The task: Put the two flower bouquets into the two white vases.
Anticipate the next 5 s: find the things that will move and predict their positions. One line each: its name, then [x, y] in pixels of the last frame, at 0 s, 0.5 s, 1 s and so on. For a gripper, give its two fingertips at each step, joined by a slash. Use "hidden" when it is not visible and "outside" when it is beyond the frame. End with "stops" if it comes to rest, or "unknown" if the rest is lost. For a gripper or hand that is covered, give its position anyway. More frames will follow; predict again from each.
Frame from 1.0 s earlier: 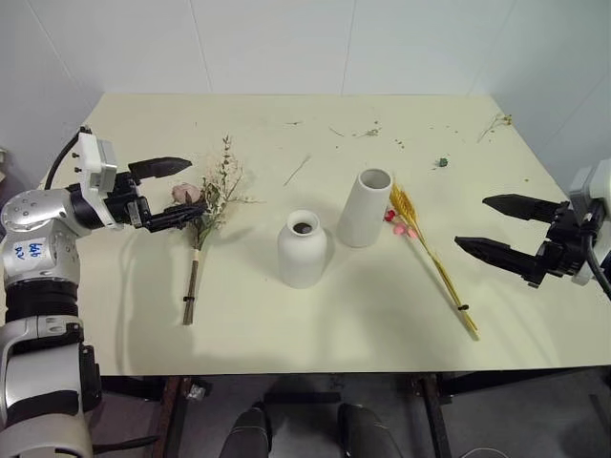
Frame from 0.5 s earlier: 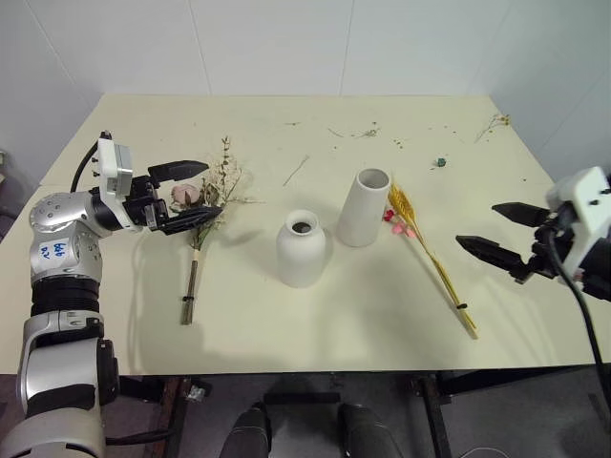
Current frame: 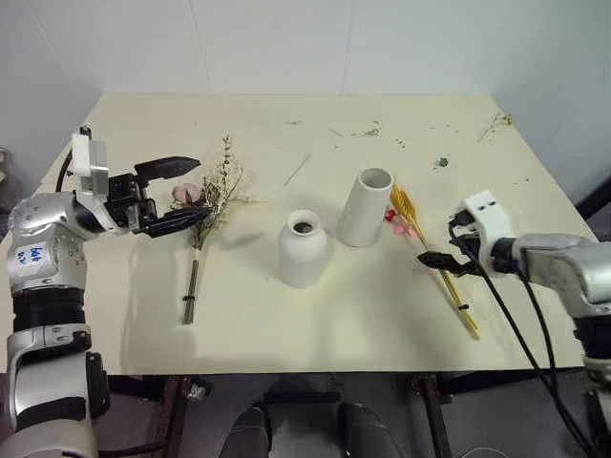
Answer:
yellow wheat bouquet with red flowers: [426, 247] [432, 225] [439, 198] [437, 115] [418, 62] [393, 56] [370, 107] [360, 117] [364, 116] stops
left gripper: [201, 162]/[214, 209] [192, 161]/[208, 209] [187, 160]/[204, 209] [185, 157]/[201, 205] [180, 157]/[198, 204] [178, 156]/[197, 204] [178, 155]/[197, 202] [179, 154]/[198, 201] [181, 153]/[212, 188] [183, 222]/[210, 241] [191, 267]/[210, 274]
right gripper: [449, 241]/[417, 257] [445, 225]/[425, 235] [445, 205]/[437, 209] [440, 124]/[432, 125] [418, 69]/[408, 66] [396, 58]/[382, 55] [375, 111]/[358, 114] [394, 130]/[360, 152] [403, 209]/[392, 254] [412, 207]/[406, 249] [404, 207]/[399, 247]

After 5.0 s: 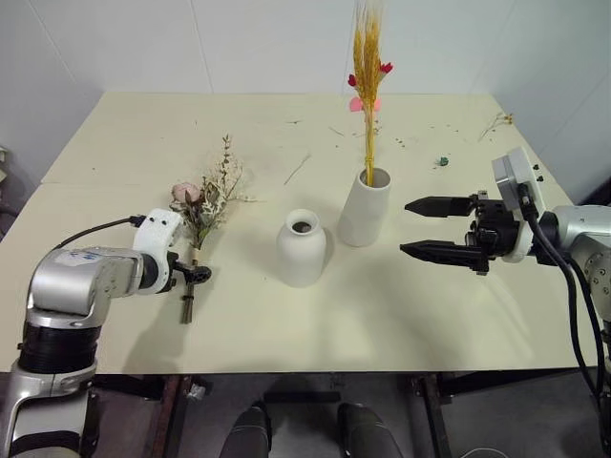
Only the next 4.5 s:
yellow wheat bouquet with red flowers: [368, 116] [372, 118] [373, 118] stops
pink and white dried flower bouquet: [204, 219] [206, 219] [204, 149] [194, 32] [261, 33] [303, 57] [321, 91] [329, 114] [344, 153] [336, 156]
left gripper: [191, 267]/[210, 274] [193, 257]/[206, 260] [204, 185]/[212, 187] [216, 72]/[223, 73] [285, 86]/[291, 92] [322, 110]/[327, 116] [330, 149]/[335, 156] [331, 179]/[336, 186] [316, 176]/[333, 215] [256, 167]/[270, 210]
right gripper: [404, 207]/[399, 247] [409, 208]/[403, 247] [420, 208]/[411, 250] [432, 207]/[422, 254] [447, 220]/[436, 272] [450, 224]/[433, 274] [451, 224]/[433, 272] [453, 220]/[433, 269] [454, 218]/[436, 267] [473, 220]/[455, 268]

